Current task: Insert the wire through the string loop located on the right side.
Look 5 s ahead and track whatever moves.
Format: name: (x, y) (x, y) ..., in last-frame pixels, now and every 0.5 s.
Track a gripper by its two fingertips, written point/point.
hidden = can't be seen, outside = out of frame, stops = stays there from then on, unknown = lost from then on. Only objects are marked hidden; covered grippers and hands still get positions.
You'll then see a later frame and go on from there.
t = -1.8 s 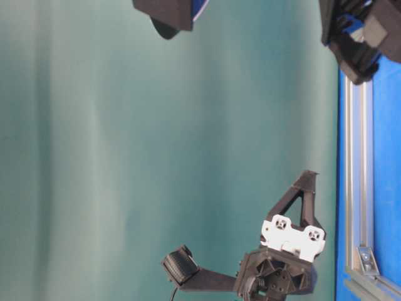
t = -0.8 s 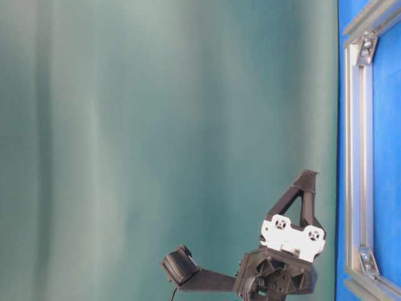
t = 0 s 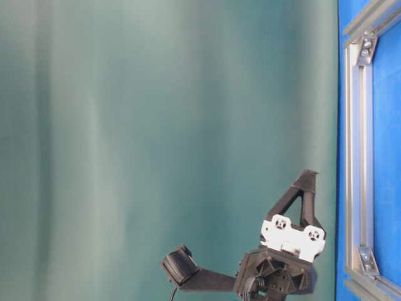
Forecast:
left gripper: (313, 172)/(311, 171) (314, 172)/(311, 171) (314, 171)/(311, 171) (314, 171)/(311, 170) (313, 171)/(311, 170) (312, 170)/(310, 169) (312, 170)/(310, 169) (331, 162)/(328, 161) (355, 152)/(351, 151) outside outside

